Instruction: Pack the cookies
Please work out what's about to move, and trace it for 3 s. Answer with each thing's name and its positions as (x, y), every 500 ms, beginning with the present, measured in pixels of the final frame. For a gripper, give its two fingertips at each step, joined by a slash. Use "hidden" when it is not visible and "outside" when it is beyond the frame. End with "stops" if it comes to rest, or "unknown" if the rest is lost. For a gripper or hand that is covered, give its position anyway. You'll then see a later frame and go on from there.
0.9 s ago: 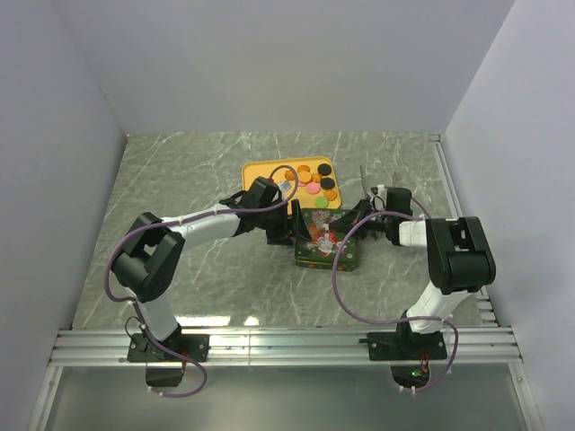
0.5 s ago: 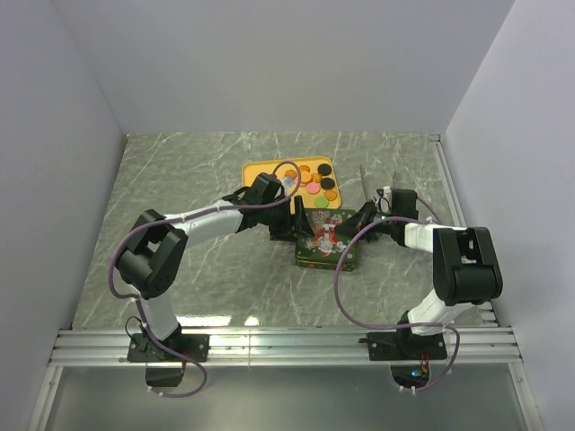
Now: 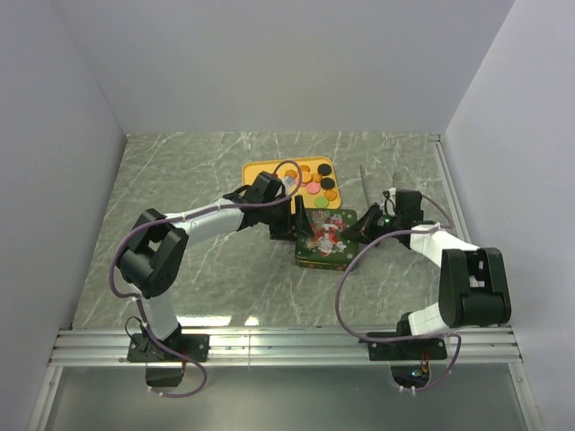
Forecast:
robot's left gripper: (296, 239)/(314, 235) (294, 239)/(312, 235) (284, 225)/(305, 222) (239, 205)/(267, 202) (206, 210)/(236, 204) (190, 211)/(222, 204) (181, 212)/(214, 204)
robot's right gripper: (343, 234)/(343, 234) (350, 221)/(350, 221) (353, 215)/(359, 220) (330, 210)/(347, 217) (303, 208)/(328, 206) (284, 219)/(312, 213) (280, 212)/(309, 207)

